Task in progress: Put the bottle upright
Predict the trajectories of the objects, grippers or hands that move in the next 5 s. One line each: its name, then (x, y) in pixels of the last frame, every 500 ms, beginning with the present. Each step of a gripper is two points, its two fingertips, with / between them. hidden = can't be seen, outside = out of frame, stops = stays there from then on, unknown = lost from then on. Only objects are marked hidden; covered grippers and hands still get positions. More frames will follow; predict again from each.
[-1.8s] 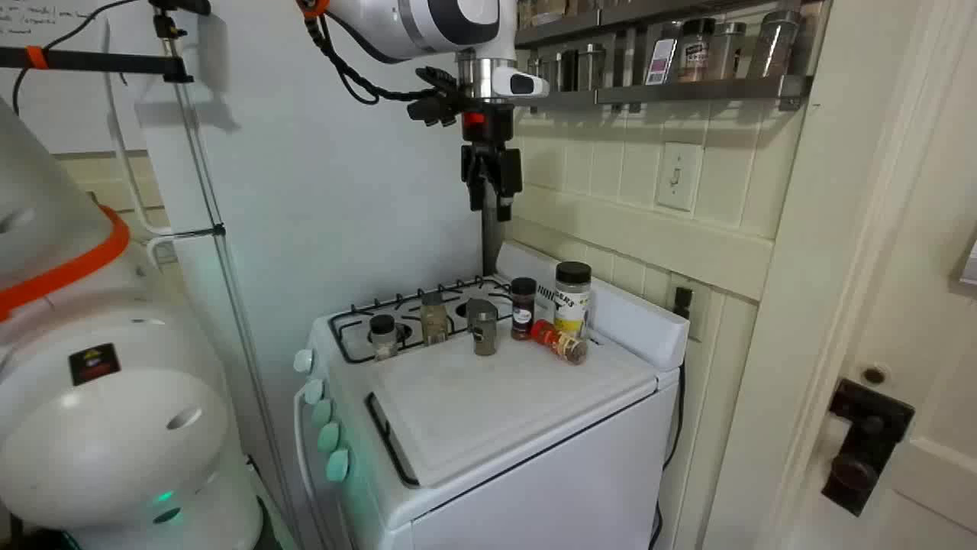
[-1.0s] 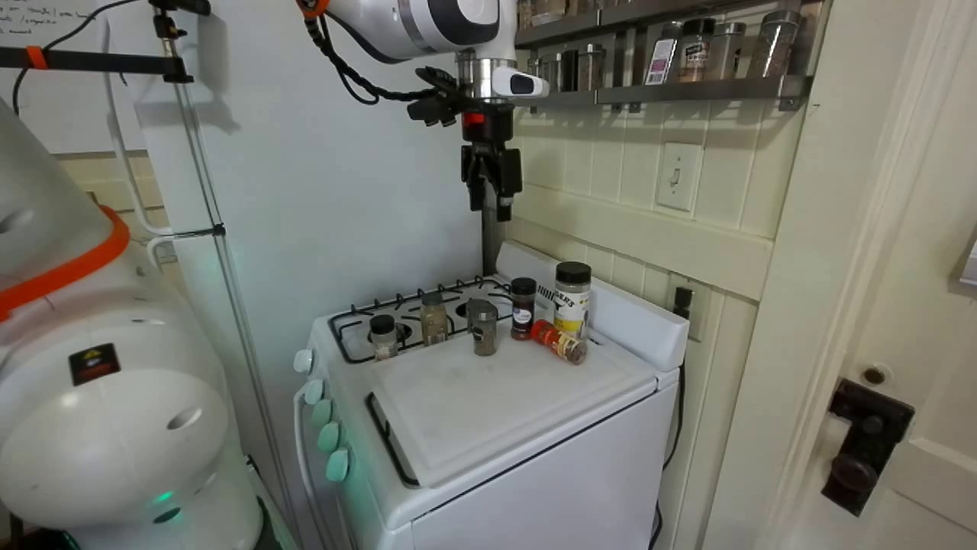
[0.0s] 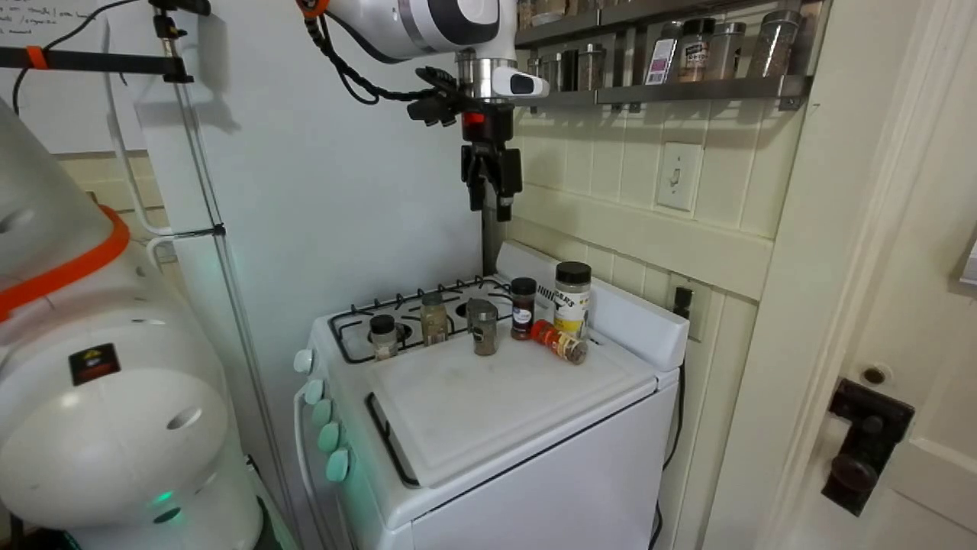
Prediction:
gripper: (506, 221)/(481, 212) (527, 224)/(490, 216) (578, 233)/(526, 229) (584, 234)/(531, 234) (568, 254)/(515, 256) (574, 288)/(525, 299) (569, 294)/(520, 303) (566, 311)/(518, 321) (574, 320)/(529, 333) (570, 331)/(525, 343) (572, 338)/(527, 350)

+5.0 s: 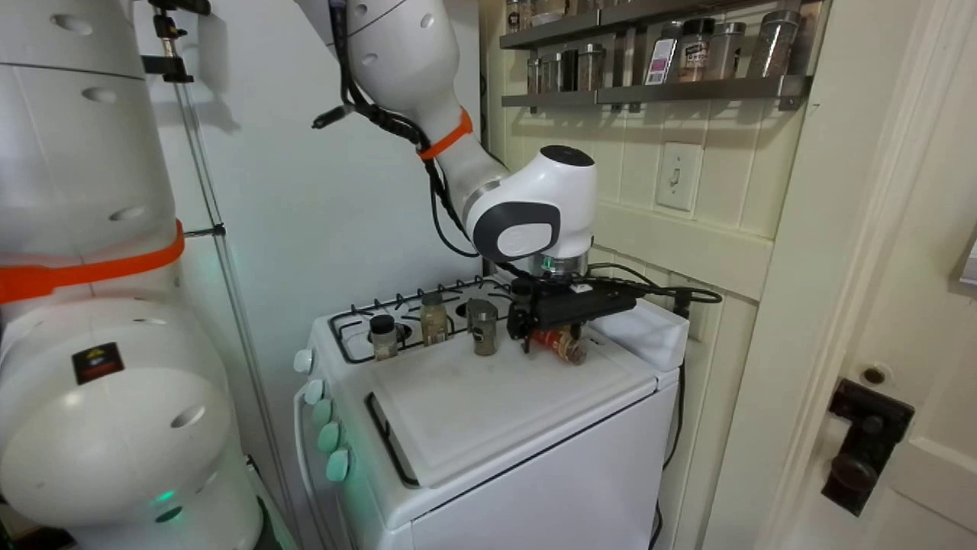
gripper: (572, 338)/(527, 350) (567, 340)/(522, 351) (536, 353)/(490, 357) (552, 321)/(506, 330) (564, 326)/(521, 344) (567, 336)/(527, 357) (575, 331)/(539, 356) (574, 327)/(539, 352) (572, 338)/(537, 362) (559, 345)/(523, 366) (555, 350)/(514, 366)

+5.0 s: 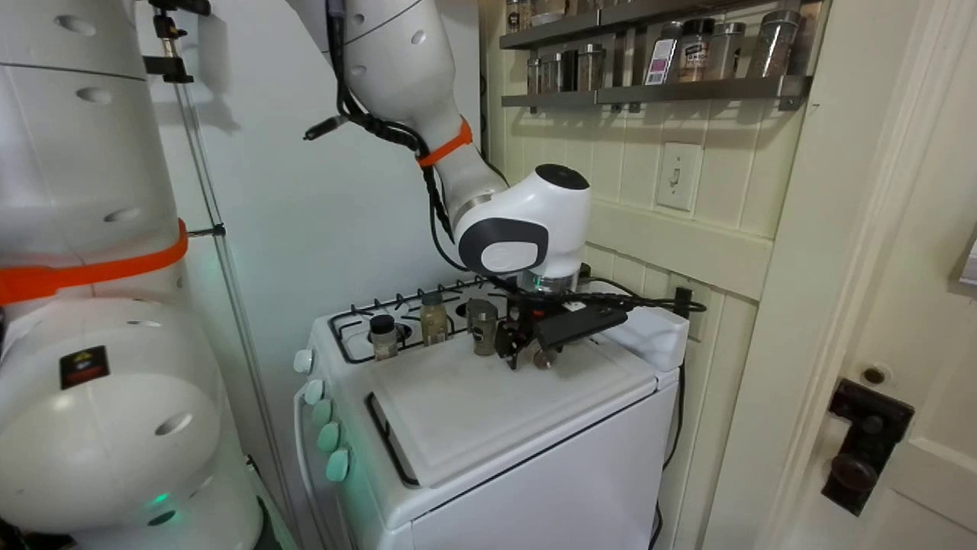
gripper: (555, 350)/(514, 366) (560, 329)/(514, 336) (558, 326)/(512, 333) (556, 324)/(512, 331) (554, 323)/(510, 331) (557, 330)/(513, 337) (552, 335)/(524, 339) (556, 328)/(526, 333) (555, 326)/(526, 331) (551, 327)/(522, 332) (547, 330)/(524, 334)

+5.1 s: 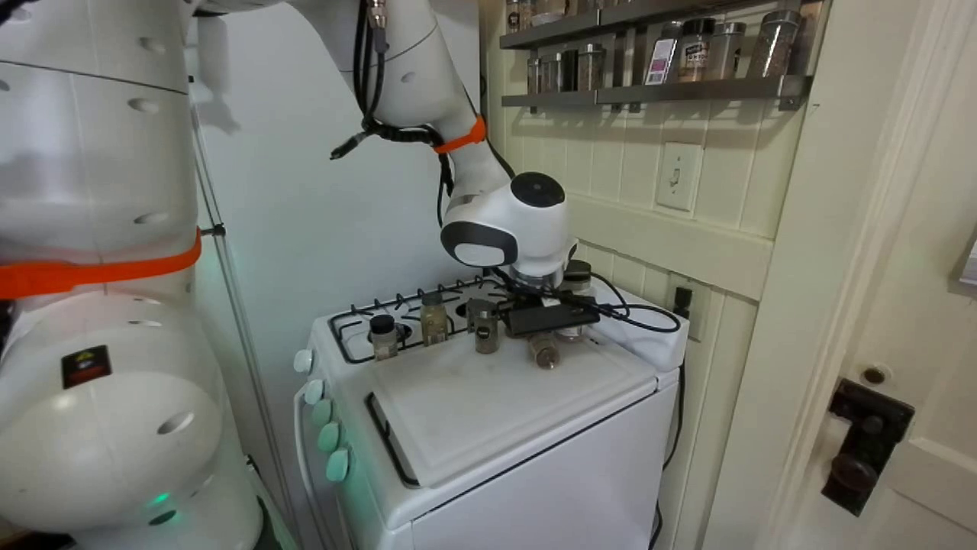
red-capped spice bottle: (544, 344) (544, 341) (542, 321) (551, 304) (566, 288) (581, 272) (593, 251) (605, 230) (604, 220) (600, 243) (593, 244)
gripper: (547, 330)/(524, 334) (550, 323)/(526, 326) (558, 301)/(532, 302) (571, 280)/(546, 276) (608, 246)/(583, 241) (616, 246)/(591, 242) (623, 240)/(597, 236) (636, 219)/(608, 214) (629, 190)/(600, 189) (620, 219)/(592, 219) (613, 216)/(585, 215)

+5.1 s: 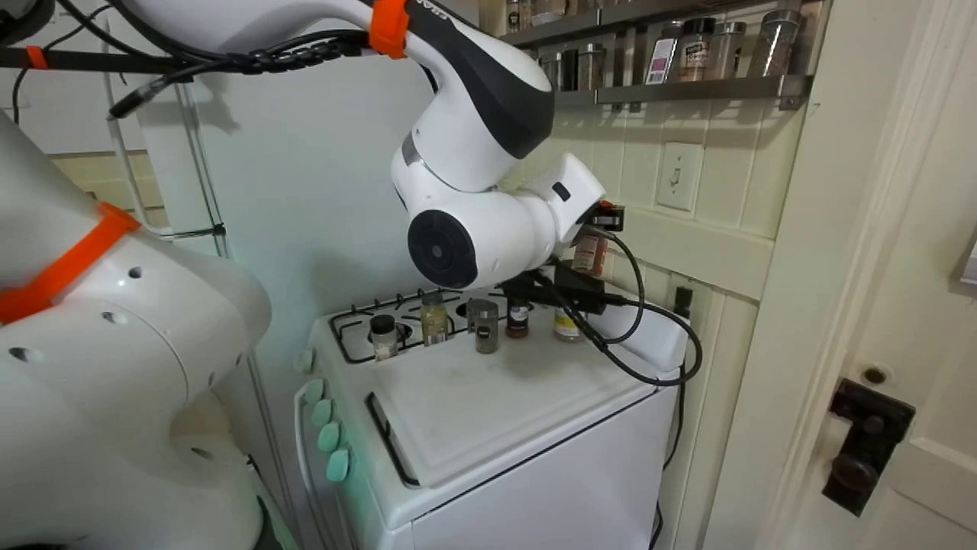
red-capped spice bottle: (592, 244) hidden hidden hidden (560, 266) (559, 279) (559, 290) (562, 294) (567, 303) (568, 314) (572, 325)
gripper: (611, 216)/(583, 215) (600, 243)/(572, 240) (600, 246)/(572, 242) (580, 255)/(552, 252) (578, 237)/(548, 239) (574, 249)/(545, 249) (573, 257)/(542, 256) (572, 267)/(542, 268) (581, 278)/(552, 279) (581, 279)/(552, 280) (583, 308)/(555, 308)

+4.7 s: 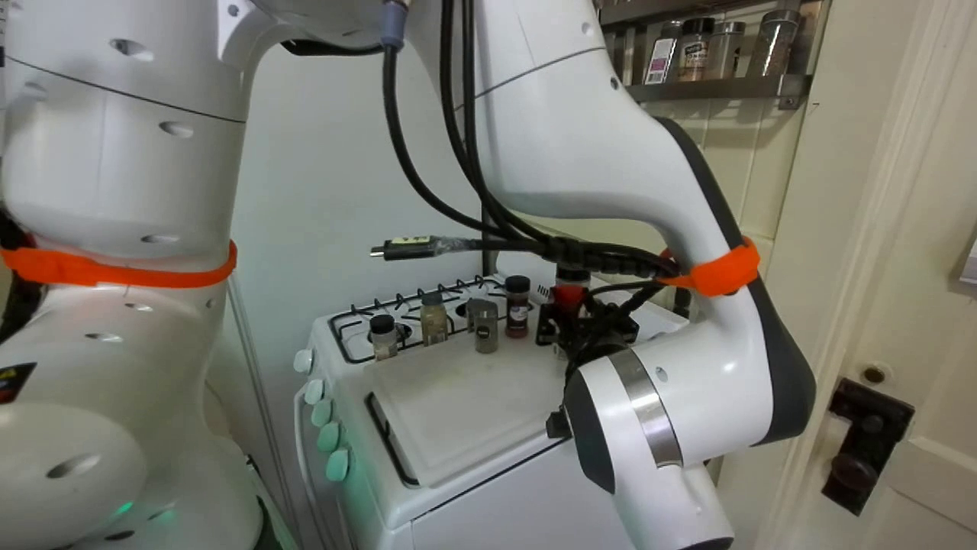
red-capped spice bottle: (568, 319) (576, 331) (585, 342) (583, 343) (585, 348) stops
gripper: (579, 292)/(550, 293) (588, 307)/(561, 307) (594, 310)/(568, 313) (591, 319)/(567, 321) (592, 319)/(569, 322) (607, 326)/(564, 332) (607, 331)/(562, 338) (601, 338)/(556, 345) (612, 341)/(565, 348) (609, 369)/(568, 371) (597, 376)/(585, 377)

